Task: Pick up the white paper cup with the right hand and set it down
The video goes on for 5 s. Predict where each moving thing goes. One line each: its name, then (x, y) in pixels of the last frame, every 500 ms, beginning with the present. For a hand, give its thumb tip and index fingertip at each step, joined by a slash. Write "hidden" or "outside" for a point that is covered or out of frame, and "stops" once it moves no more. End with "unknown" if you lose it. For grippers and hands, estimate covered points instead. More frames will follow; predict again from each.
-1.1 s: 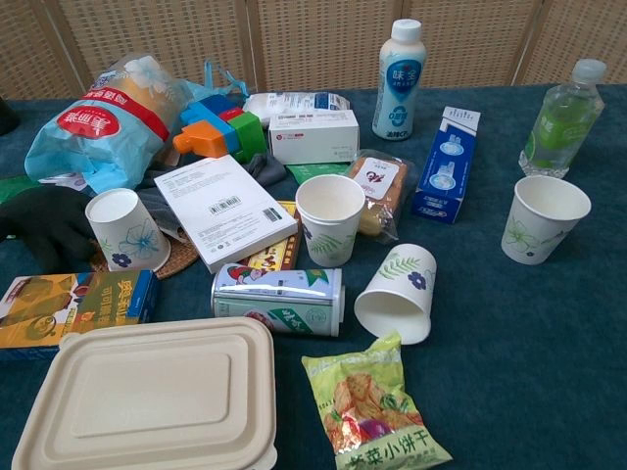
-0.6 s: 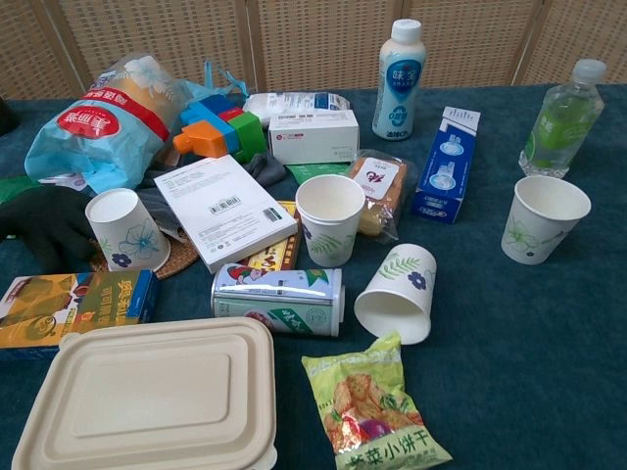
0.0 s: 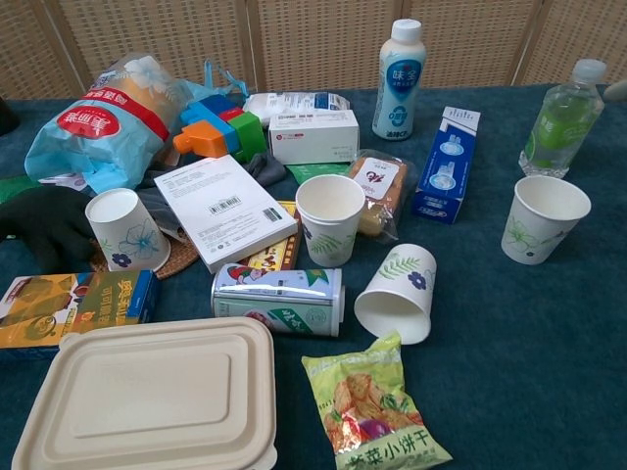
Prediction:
white floral paper cup: (543, 219) (543, 219) (543, 219) (543, 219) (543, 219) (542, 217) (536, 207) (533, 195) (548, 198) (561, 212) (560, 210)
five-fingered robot hand: (625, 181)/(605, 95) (578, 215)/(517, 131) (548, 227)/(490, 155) (550, 238)/(493, 169) (540, 234)/(488, 175) (532, 227)/(498, 201) (527, 206)/(496, 185) (532, 183)/(502, 165) (560, 191)/(525, 159) (587, 215)/(543, 154) (584, 227)/(537, 155)

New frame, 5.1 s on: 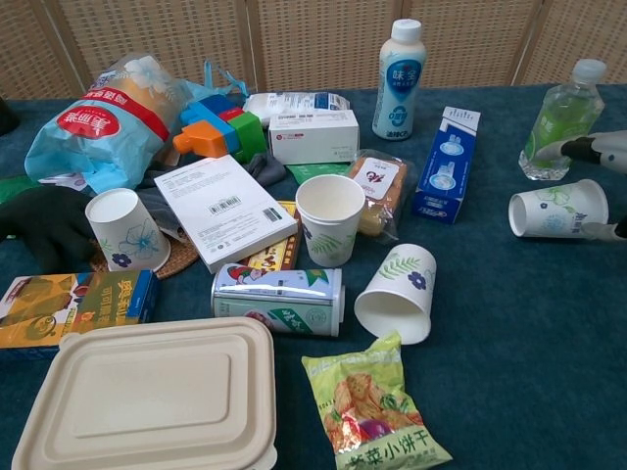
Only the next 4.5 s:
white floral paper cup: (559, 210) (559, 210) (563, 210) (570, 211) (544, 197) (530, 192) (530, 215) (547, 219) stops
five-fingered robot hand: (583, 228)/(536, 156) (565, 238)/(521, 173) (555, 236)/(520, 183) (552, 229)/(528, 191) (531, 198)/(511, 164) (527, 182)/(510, 151) (534, 205)/(512, 166) (558, 193)/(521, 156) (590, 150)/(550, 100) outside

